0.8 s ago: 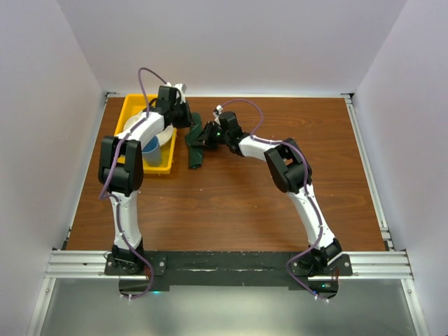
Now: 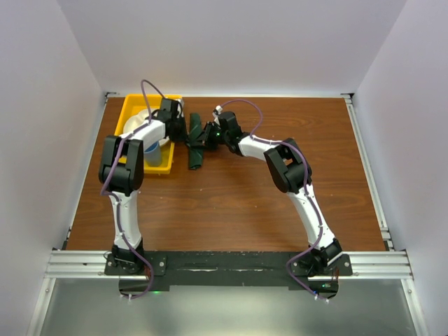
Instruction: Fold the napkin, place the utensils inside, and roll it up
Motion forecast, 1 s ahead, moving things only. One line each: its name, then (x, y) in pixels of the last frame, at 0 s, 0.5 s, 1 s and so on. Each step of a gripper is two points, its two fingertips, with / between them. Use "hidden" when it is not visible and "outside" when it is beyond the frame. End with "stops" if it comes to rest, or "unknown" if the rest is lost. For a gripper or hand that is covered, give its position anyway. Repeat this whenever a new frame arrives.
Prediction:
robot's left gripper: (187, 139)/(187, 139) (188, 134)/(188, 134) (185, 121)/(188, 120)
robot's right gripper: (191, 145)/(192, 146) (188, 138)/(189, 139) (211, 131)/(215, 132)

